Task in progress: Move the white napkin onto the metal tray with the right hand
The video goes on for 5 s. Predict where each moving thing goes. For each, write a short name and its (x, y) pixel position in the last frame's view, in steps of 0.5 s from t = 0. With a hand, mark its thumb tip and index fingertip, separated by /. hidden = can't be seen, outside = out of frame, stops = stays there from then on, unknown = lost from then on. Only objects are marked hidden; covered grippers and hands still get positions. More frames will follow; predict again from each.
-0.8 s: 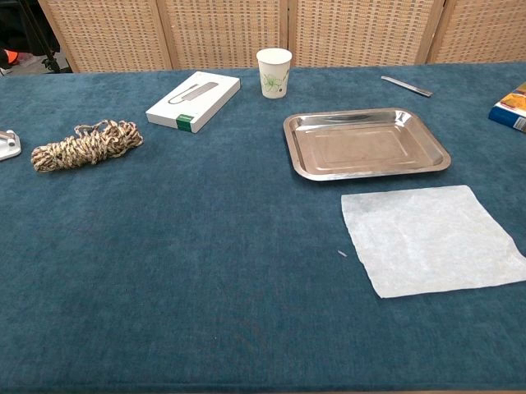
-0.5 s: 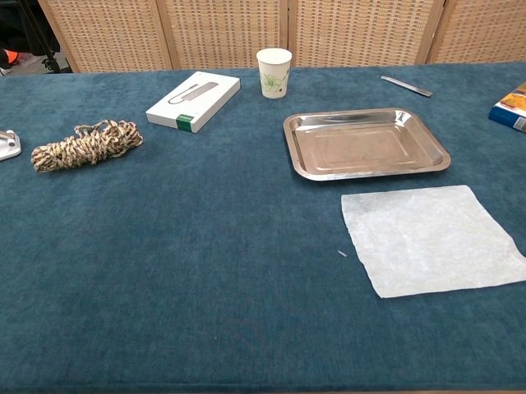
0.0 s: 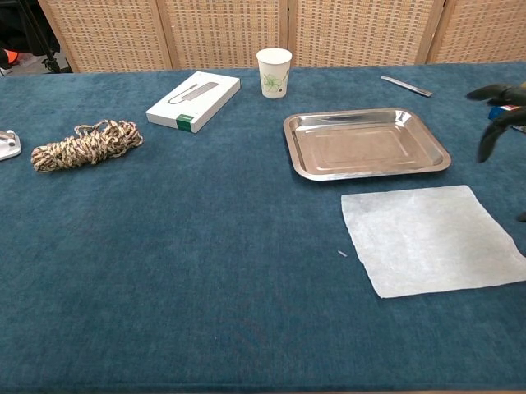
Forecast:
white napkin: (431, 240) (431, 240) (431, 240) (431, 240) (431, 240) (426, 233) (382, 151) (372, 138) stops
right robot hand: (518, 218)/(481, 160) (389, 231)/(370, 204) (356, 215)/(341, 193) (358, 211)/(344, 193) (359, 208)/(349, 193) (356, 197)/(350, 183) (327, 114)/(321, 100) (320, 108)/(314, 96) (319, 116)/(312, 104) (316, 119)/(302, 91) (323, 101)/(296, 78)

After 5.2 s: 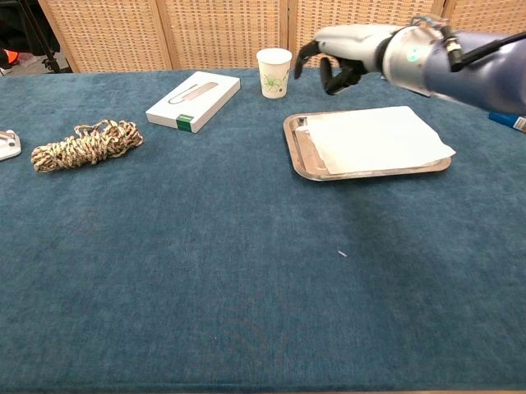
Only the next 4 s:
white napkin: (375, 140) (375, 140) (375, 140) (375, 140) (372, 140) (361, 140) stops
right robot hand: (329, 91)/(297, 78) (417, 120)/(386, 117) (454, 144)/(420, 137) (447, 166)/(414, 158) (436, 176)/(404, 168) (419, 179)/(390, 170) (409, 177)/(380, 166) (407, 163)/(373, 134) (419, 130)/(385, 57)

